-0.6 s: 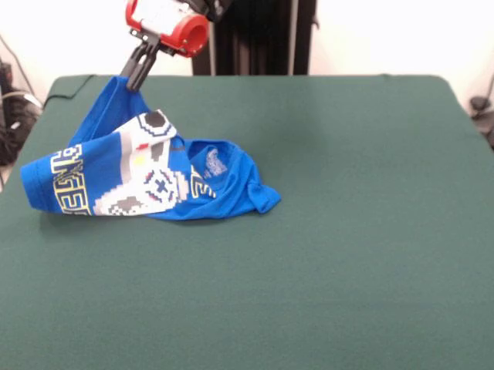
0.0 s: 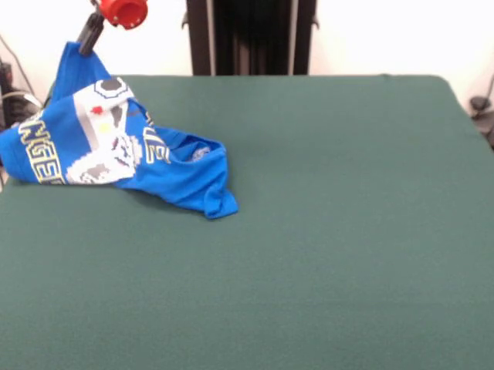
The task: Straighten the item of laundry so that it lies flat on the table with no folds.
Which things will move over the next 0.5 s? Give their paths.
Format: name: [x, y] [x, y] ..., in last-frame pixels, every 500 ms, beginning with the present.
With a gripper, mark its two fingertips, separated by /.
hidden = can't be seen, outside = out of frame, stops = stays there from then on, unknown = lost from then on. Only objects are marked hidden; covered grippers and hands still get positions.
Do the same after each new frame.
gripper: [84, 53]/[84, 53] [101, 50]/[101, 50]

